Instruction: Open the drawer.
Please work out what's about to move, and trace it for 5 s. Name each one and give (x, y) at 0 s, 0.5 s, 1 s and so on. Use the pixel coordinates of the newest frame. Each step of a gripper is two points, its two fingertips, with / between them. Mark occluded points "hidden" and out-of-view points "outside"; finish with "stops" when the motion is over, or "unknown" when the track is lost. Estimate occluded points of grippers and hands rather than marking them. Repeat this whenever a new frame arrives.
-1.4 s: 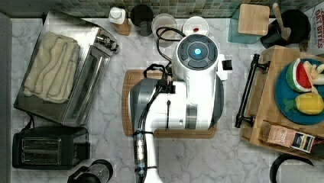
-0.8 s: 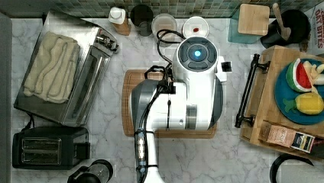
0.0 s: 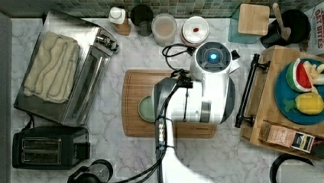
wooden drawer with black handle: (275, 98) (275, 98) (275, 98) (275, 98) (275, 98) (275, 98) (275, 98) (265, 95) (254, 91) (239, 87) (234, 86)
gripper: (214, 87)/(191, 80) (239, 83)/(216, 76) (258, 92)/(237, 82) (256, 92)/(235, 84) (253, 91)/(233, 86) (253, 92)/(233, 85) (249, 89)/(230, 80) (238, 85)/(220, 77) (219, 79)/(201, 69) (204, 75)/(186, 66) (200, 73)/(183, 63)

